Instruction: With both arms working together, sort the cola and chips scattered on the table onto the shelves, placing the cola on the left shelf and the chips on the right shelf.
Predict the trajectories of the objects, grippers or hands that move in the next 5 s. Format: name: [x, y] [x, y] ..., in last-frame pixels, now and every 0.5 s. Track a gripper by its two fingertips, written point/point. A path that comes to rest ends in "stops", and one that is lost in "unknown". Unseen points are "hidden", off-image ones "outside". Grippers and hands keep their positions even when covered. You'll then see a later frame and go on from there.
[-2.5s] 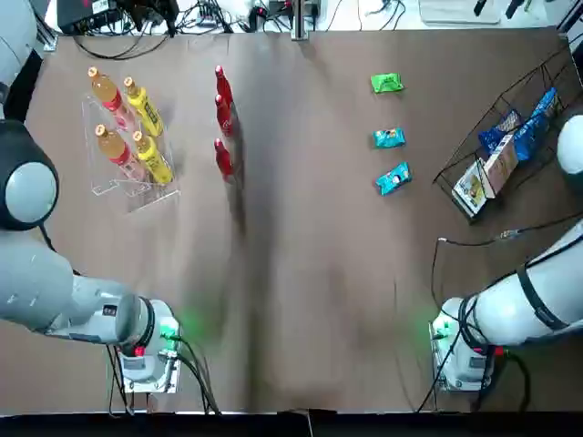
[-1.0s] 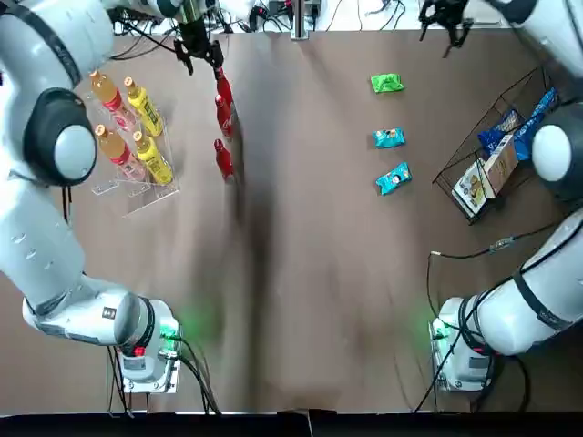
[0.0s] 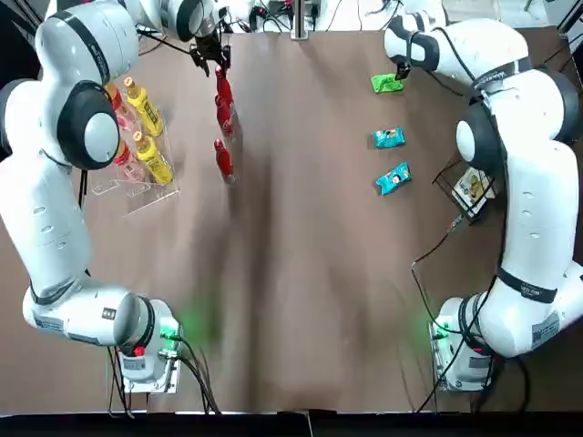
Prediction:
red cola bottle: [224, 87] [224, 87] [224, 87] [223, 87] [190, 71] [129, 60] [83, 82] [77, 102] [82, 120] [87, 137] [89, 143]
green chip bag: [387, 83] [387, 83] [387, 83] [387, 83] [389, 81] [420, 57] [492, 37] [531, 38] [555, 45] [580, 52] [581, 64]
left gripper: [208, 76]/[225, 75] [211, 76]/[224, 74] [214, 76]/[223, 74] [214, 76]/[222, 74] [177, 49]/[188, 46] [110, 32]/[123, 28] [59, 54]/[72, 49] [52, 77]/[65, 72] [59, 97]/[71, 91] [66, 116]/[77, 111] [68, 123]/[81, 118]
right gripper: [397, 77]/[401, 82] [393, 79]/[397, 84] [390, 80]/[393, 86] [389, 80]/[392, 86] [390, 78]/[393, 83] [421, 51]/[424, 56] [495, 29]/[499, 33] outside outside outside outside

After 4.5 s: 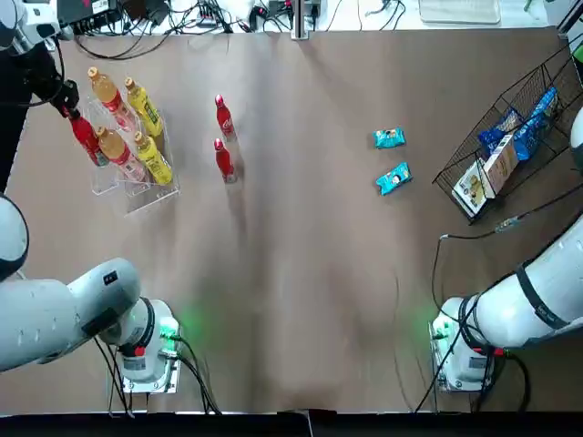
red cola bottle: [87, 138] [90, 144] [88, 151] stops
green chip bag: [581, 53] [581, 65] [581, 69] [581, 70] hidden hidden hidden hidden [581, 70] [581, 70] hidden
light blue chip bag: [389, 137] [389, 137] [389, 137] [389, 137] [389, 137] [389, 137] [389, 137] [389, 137] [396, 129] [416, 106] [479, 62]
left gripper: [67, 117]/[77, 112] [69, 124]/[81, 119] [61, 116]/[87, 120] [51, 86]/[84, 94] [89, 70]/[122, 77] [149, 66]/[179, 67] [172, 81]/[197, 81] [194, 97]/[215, 95] [209, 107]/[226, 104] [212, 108]/[225, 104] [212, 98]/[222, 94]
right gripper: outside outside [567, 44]/[581, 53] [512, 40]/[531, 47] [464, 56]/[482, 66] [426, 83]/[440, 97] [412, 103]/[421, 115] [397, 124]/[402, 132] [395, 126]/[397, 133] [414, 101]/[417, 108] [479, 57]/[483, 63]

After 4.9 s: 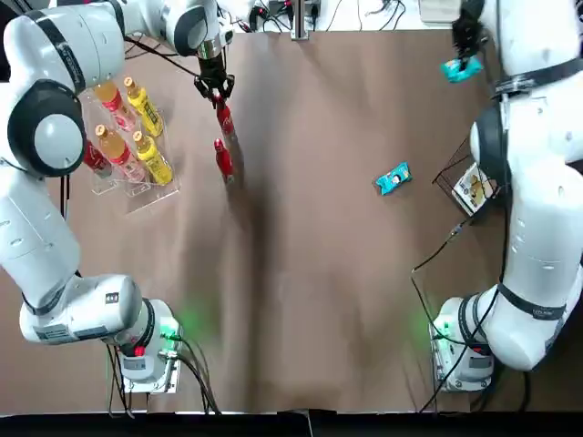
red cola bottle: [224, 117] [214, 90] [169, 69] [126, 69] [104, 75] [102, 83] [100, 86] [93, 92] [86, 97] [84, 105] [83, 112]
light blue chip bag: [461, 68] [526, 48] [565, 55] [577, 73] [570, 79] [561, 90] [561, 91] hidden hidden hidden hidden
left gripper: [215, 106]/[224, 102] [203, 76]/[214, 72] [156, 46]/[168, 42] [105, 44]/[118, 38] [81, 50]/[94, 43] [78, 59]/[93, 57] [77, 63]/[90, 58] [68, 69]/[81, 64] [60, 75]/[72, 70] [58, 83]/[70, 79] [57, 91]/[69, 87]
right gripper: [461, 64]/[465, 70] [528, 40]/[533, 47] [565, 42]/[572, 48] [575, 59]/[581, 64] [569, 66]/[577, 71] [559, 75]/[576, 82] [563, 60]/[581, 64] [501, 71]/[525, 80] [440, 81]/[468, 96] [421, 112]/[443, 125] [402, 143]/[418, 154]

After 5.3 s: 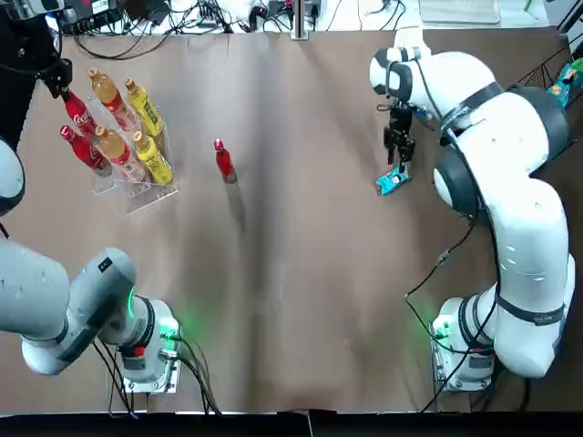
light blue chip bag: [394, 178] [395, 181] [404, 162] [442, 114] hidden hidden hidden hidden hidden hidden hidden
left gripper: [56, 96]/[67, 93] [59, 101]/[71, 97] [53, 96]/[75, 99] [70, 69]/[99, 78] [121, 81]/[150, 88] [184, 135]/[214, 135] [201, 142]/[227, 146] [208, 147]/[229, 149] [212, 149]/[229, 149] stops
right gripper: [390, 164]/[402, 173] [392, 172]/[399, 179] [401, 155]/[405, 161] [442, 106]/[446, 112] outside outside outside outside outside outside outside

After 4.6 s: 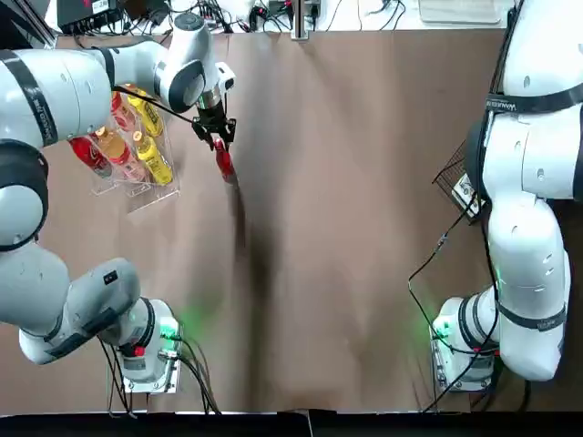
red cola bottle: [224, 161] [224, 161] [224, 161] [218, 143] [180, 96] [113, 79] [81, 71] [60, 61] [48, 55] [41, 55] [47, 69]
left gripper: [212, 149]/[227, 149] [214, 150]/[225, 148] [215, 150]/[225, 147] [208, 128]/[219, 125] [165, 75]/[177, 69] [89, 52]/[103, 45] [52, 44]/[65, 38] [29, 35]/[42, 30] [15, 29]/[28, 23] [7, 29]/[21, 23] [15, 45]/[28, 39]
right gripper: outside [454, 56]/[472, 66] [448, 42]/[476, 55] [447, 36]/[477, 51] [445, 36]/[476, 52] [448, 35]/[475, 56] [447, 34]/[474, 54] [441, 29]/[471, 41] [448, 25]/[478, 30] [454, 23]/[484, 22] [459, 22]/[490, 22]

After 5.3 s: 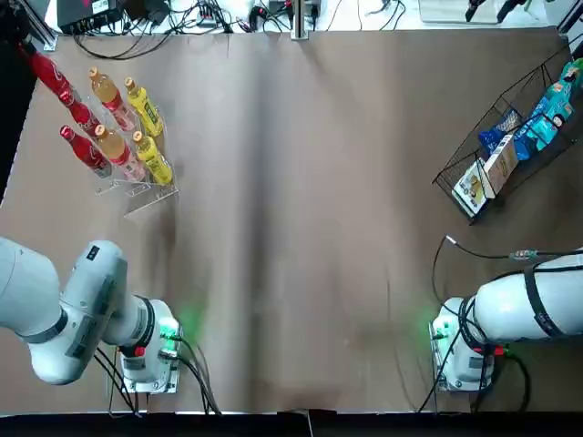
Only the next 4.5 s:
red cola bottle: [53, 77] [57, 89] [64, 95] [64, 96] [65, 97] [65, 97] [66, 97] [69, 95] [71, 94] [76, 96]
left gripper: [21, 55]/[34, 48] [29, 69]/[41, 62] [39, 76]/[51, 71] [39, 78]/[51, 72] [38, 79]/[50, 73] [38, 79]/[51, 75] [40, 79]/[53, 75] [43, 79]/[56, 74] [47, 78]/[59, 73] [52, 80]/[65, 75]
right gripper: [467, 21]/[499, 22] [473, 29]/[505, 30] [468, 27]/[501, 28] [472, 28]/[505, 29] [476, 30]/[509, 30] [481, 31]/[516, 31] [487, 31]/[523, 30] [490, 32]/[525, 31] [493, 34]/[529, 33] [493, 33]/[530, 32]

